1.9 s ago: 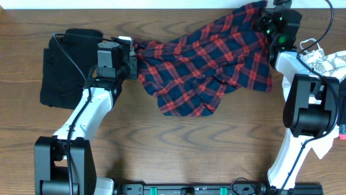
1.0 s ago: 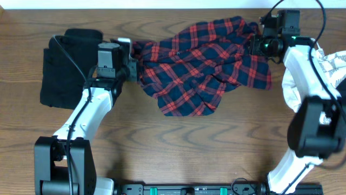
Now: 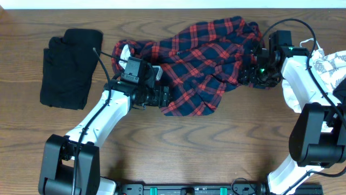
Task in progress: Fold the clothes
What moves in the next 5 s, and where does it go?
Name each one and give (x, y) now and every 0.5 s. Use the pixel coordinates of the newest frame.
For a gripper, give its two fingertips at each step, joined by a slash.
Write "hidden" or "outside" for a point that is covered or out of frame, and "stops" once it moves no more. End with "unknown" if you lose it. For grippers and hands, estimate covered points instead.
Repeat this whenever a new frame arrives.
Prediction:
red and navy plaid shirt: (197, 66) (197, 66) (197, 66) (195, 66) (191, 67) (190, 69) stops
robot's left gripper: (157, 96)/(174, 99) (156, 108)/(175, 109) (164, 107)/(180, 106) (166, 109)/(167, 109) (139, 100)/(139, 100) (135, 110)/(144, 107) (146, 116)/(158, 112) (155, 106)/(164, 105) (165, 105)/(166, 105) (165, 106)/(165, 106) (126, 90)/(126, 90)
robot's right gripper: (240, 81)/(256, 83) (240, 81)/(256, 83) (240, 82)/(256, 84) (240, 82)/(256, 84) (240, 82)/(256, 84) (240, 85)/(257, 87) (241, 86)/(257, 88) (241, 84)/(257, 86) (243, 74)/(251, 74) (236, 80)/(243, 80) (236, 80)/(243, 80)

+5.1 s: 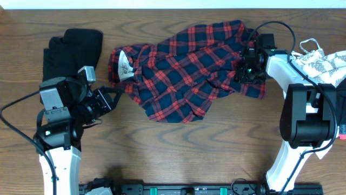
red and navy plaid shirt: (189, 71) (189, 71) (189, 71) (189, 70) (193, 69) (195, 70) (191, 75) (188, 78) stops
robot's left gripper: (121, 91)/(122, 91) (132, 115)/(142, 110) (137, 120)/(148, 114) (152, 108)/(162, 104) (167, 100)/(168, 100) (151, 92)/(151, 92) (124, 99)/(124, 99) (129, 113)/(130, 113) (129, 111)/(129, 111) (127, 110)/(127, 109) (126, 109)/(126, 109)
robot's right gripper: (236, 80)/(243, 81) (235, 80)/(243, 81) (235, 81)/(243, 81) (235, 81)/(243, 81) (235, 81)/(243, 81) (235, 81)/(243, 82) (235, 81)/(243, 82) (237, 82)/(243, 83) (238, 69)/(253, 70) (232, 66)/(248, 67) (225, 67)/(239, 68)

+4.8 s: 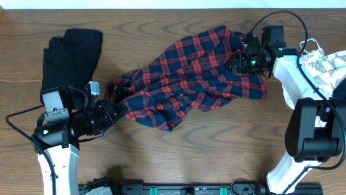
red and navy plaid shirt: (188, 79) (188, 79) (188, 79) (188, 78) (189, 77) (191, 79) (193, 81) (194, 81) (191, 69) (188, 45) (191, 28)
robot's left gripper: (126, 109)/(126, 109) (126, 109)/(126, 109) (126, 109)/(126, 108) (125, 108)/(126, 108) (123, 100)/(123, 100) (112, 78)/(113, 77) (107, 71)/(108, 71) (102, 71)/(102, 71) (100, 37)/(100, 37) outside outside
robot's right gripper: (226, 66)/(241, 66) (224, 70)/(238, 71) (218, 68)/(231, 69) (227, 69)/(227, 69) (229, 60)/(229, 60) (256, 42)/(256, 42) (289, 40)/(289, 40) (306, 35)/(306, 35) (287, 14)/(287, 14) outside outside

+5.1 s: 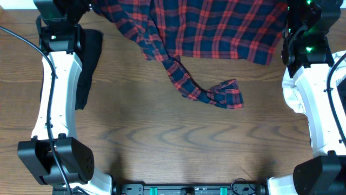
red and navy plaid shirt: (192, 26) (193, 39) (193, 52) (192, 64) (191, 73) (191, 83) (192, 89) stops
robot's left gripper: outside outside (119, 39)/(119, 39) (119, 72)/(120, 72) (115, 88)/(116, 88) (109, 98)/(121, 94) (111, 94)/(120, 91) (134, 99)/(135, 99) (135, 119)/(137, 119) (138, 118)/(140, 118) (146, 122)/(148, 121)
robot's right gripper: outside outside (270, 28)/(270, 28) (270, 57)/(270, 57) (266, 86)/(266, 86) (264, 97)/(270, 97) (261, 94)/(272, 93) (251, 92)/(252, 92) (246, 108)/(249, 108) (247, 110)/(249, 110) (246, 116)/(248, 116)

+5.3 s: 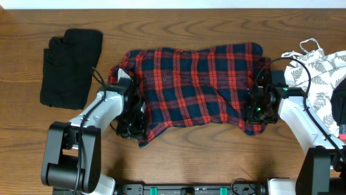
red and navy plaid shirt: (192, 89) (192, 89) (192, 89) (192, 89) (192, 89) (192, 89) (196, 100) (197, 101) (197, 101) (197, 101) (197, 98)
robot's left gripper: (144, 138)/(146, 138) (142, 146)/(145, 146) (142, 141)/(143, 141) (136, 119)/(145, 119) (139, 119)/(148, 119) (139, 124)/(148, 124) (136, 139)/(146, 139) (136, 140)/(145, 139) (134, 90)/(144, 91) (140, 63)/(150, 63) (145, 71)/(154, 71)
robot's right gripper: (247, 120)/(248, 120) (246, 133)/(248, 133) (246, 138)/(246, 138) (239, 120)/(250, 122) (248, 108)/(251, 109) (247, 118)/(249, 119) (259, 124)/(260, 124) (261, 124)/(261, 124) (261, 93)/(269, 95) (248, 55)/(256, 55) (231, 66)/(238, 67)

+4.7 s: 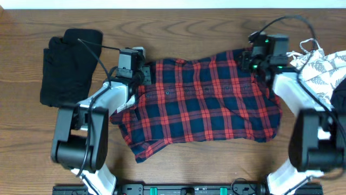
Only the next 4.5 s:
red and navy plaid shirt: (197, 101) (197, 96) (197, 89) (196, 86) stops
robot's left gripper: (144, 69)/(152, 69) (147, 67)/(155, 68) (149, 55)/(156, 56) (142, 44)/(151, 45) (131, 42)/(153, 45) (122, 71)/(147, 74) (119, 94)/(145, 97) (117, 110)/(143, 110) (117, 118)/(143, 118) (117, 120)/(143, 119)
robot's right gripper: (237, 57)/(244, 57) (232, 65)/(239, 66) (237, 57)/(247, 58) (242, 55)/(253, 56) (236, 57)/(258, 59) (240, 66)/(264, 68) (237, 95)/(262, 99) (238, 107)/(263, 111) (234, 109)/(260, 111) (235, 109)/(260, 111)

